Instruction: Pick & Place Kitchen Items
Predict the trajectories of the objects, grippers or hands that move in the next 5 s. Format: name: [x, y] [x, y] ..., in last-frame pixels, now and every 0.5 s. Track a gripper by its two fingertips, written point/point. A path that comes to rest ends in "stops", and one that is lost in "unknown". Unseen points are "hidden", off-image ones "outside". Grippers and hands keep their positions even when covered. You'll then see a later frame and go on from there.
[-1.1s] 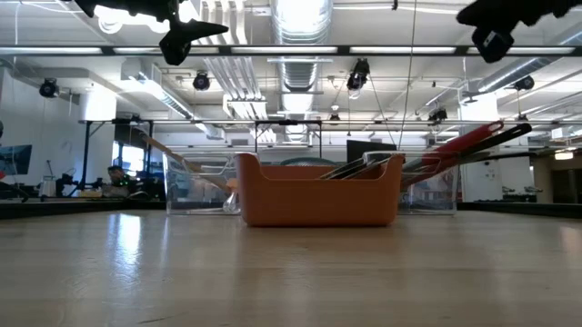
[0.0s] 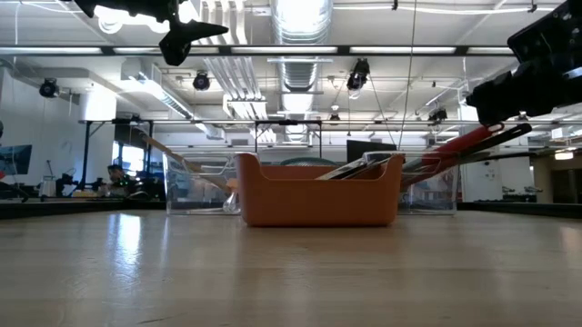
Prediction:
clear plastic bin: [211, 183] [211, 183] [210, 182] [199, 174] [191, 183] stops
wooden-handled utensil: [186, 163] [186, 163] [186, 164] [184, 167] [174, 166] stops
robot's left gripper: [226, 30]/outside [221, 45]/[223, 14] [198, 114]/[203, 88] [159, 156]/[160, 131] [158, 127]/[152, 98] [155, 102]/[143, 70] [143, 97]/[130, 58] stops

